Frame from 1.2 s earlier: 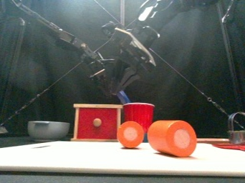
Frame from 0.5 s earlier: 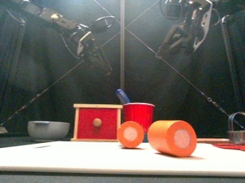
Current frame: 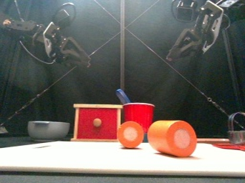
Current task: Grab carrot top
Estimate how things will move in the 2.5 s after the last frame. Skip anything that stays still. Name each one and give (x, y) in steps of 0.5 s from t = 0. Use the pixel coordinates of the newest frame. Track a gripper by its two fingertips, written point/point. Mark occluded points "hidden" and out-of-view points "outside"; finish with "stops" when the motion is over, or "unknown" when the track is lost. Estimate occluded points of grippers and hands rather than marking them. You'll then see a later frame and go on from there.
left gripper: (88, 67)/(90, 60) (85, 71)/(87, 63) (88, 70)/(90, 62) (105, 80)/(109, 73) (96, 96)/(109, 93) (100, 107)/(127, 102)
right gripper: (167, 59)/(170, 60) (165, 61)/(168, 62) (165, 62)/(168, 63) (165, 70)/(168, 72) (170, 79)/(172, 80) (177, 86)/(180, 88)

